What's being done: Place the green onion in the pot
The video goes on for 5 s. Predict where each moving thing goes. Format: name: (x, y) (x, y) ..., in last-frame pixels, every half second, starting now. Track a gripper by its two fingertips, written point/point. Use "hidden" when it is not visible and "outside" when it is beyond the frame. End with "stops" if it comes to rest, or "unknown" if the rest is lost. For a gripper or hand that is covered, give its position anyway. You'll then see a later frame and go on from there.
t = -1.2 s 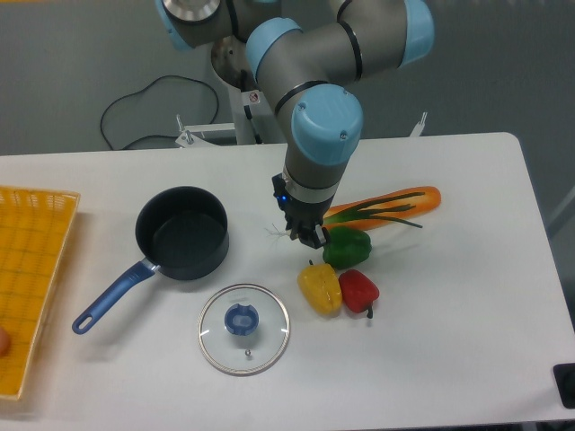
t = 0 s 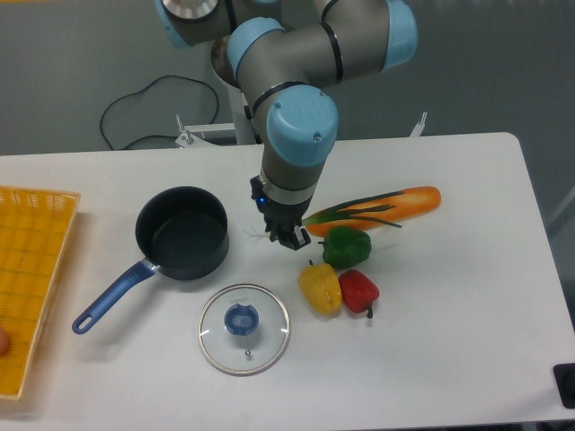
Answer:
green onion: (332, 215) (280, 215) (242, 212) (204, 210) (178, 208) (167, 207) (156, 212) (150, 217) (148, 218) (148, 217) (150, 240)
gripper: (286, 236)/(281, 228) (236, 237)/(231, 229) (192, 232)/(186, 224) (159, 237)/(152, 229) (138, 234)/(130, 227) (127, 234)/(119, 226) (114, 236)/(106, 229) (110, 246)/(102, 238) (107, 245)/(99, 237) (110, 244)/(101, 235) (112, 243)/(101, 233)

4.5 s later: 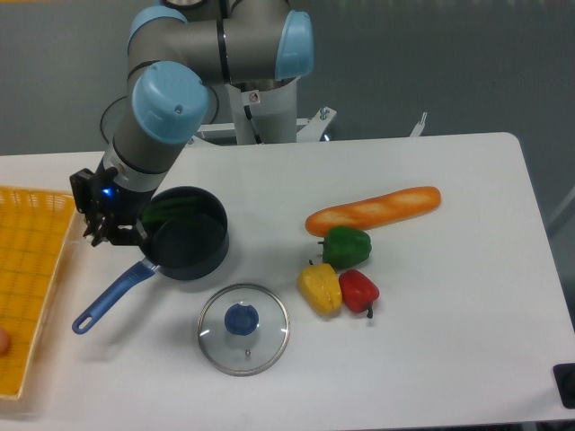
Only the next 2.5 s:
green onion: (148, 217) (150, 240) (149, 249) stops
gripper: (110, 244)/(101, 235) (112, 243)/(101, 233) (114, 246)/(98, 230) (135, 262)/(96, 221) (234, 263)/(194, 228) (314, 246)/(274, 216)

